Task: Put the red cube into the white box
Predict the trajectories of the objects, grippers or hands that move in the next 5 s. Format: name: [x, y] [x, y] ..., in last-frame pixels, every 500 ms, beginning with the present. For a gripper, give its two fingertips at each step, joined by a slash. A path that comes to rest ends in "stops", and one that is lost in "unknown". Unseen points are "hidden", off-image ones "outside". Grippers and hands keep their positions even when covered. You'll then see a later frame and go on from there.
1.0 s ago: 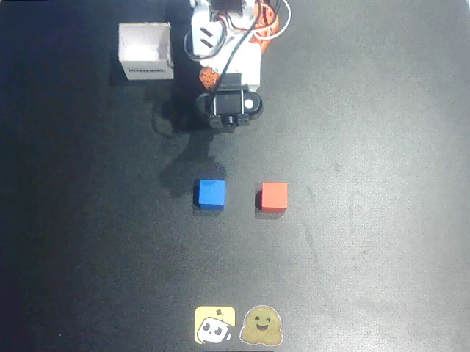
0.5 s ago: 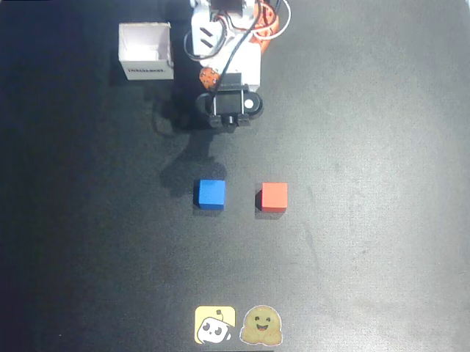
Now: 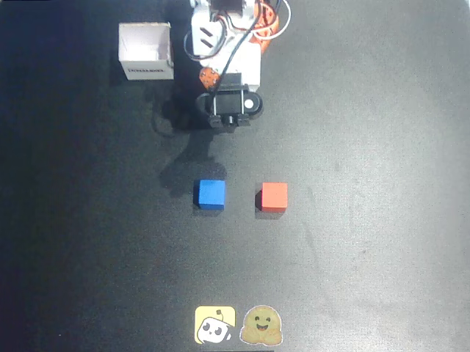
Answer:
red cube: [275, 197] [275, 197] [275, 197] hidden hidden [275, 197] [272, 197] [238, 150] [159, 90] [139, 65] [137, 48]
orange and white gripper: [231, 119]/[236, 119] [233, 110]/[239, 110] [252, 137]/[258, 137] [266, 176]/[277, 174] [250, 193]/[285, 192] [255, 203]/[290, 200] [260, 205]/[286, 203] [227, 156]/[249, 164] [144, 96]/[156, 105] [126, 69]/[132, 80] [126, 52]/[128, 63]

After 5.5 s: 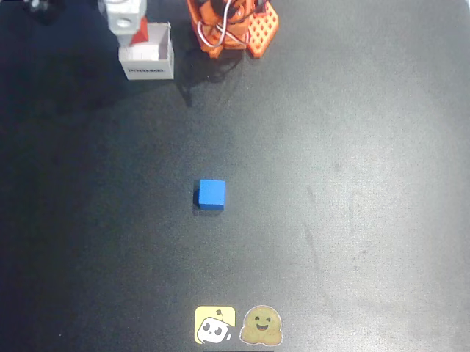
red cube: [135, 32] [134, 41] [134, 51] [141, 48] stops
orange and white gripper: [126, 34]/[124, 45] [126, 43]/[125, 55] [126, 43]/[126, 56] [137, 37]/[139, 50] [142, 35]/[145, 46] [182, 109]/[187, 114] [222, 149]/[228, 150] [235, 138]/[241, 139] [234, 138]/[240, 139] [233, 129]/[238, 129] [231, 120]/[237, 120]

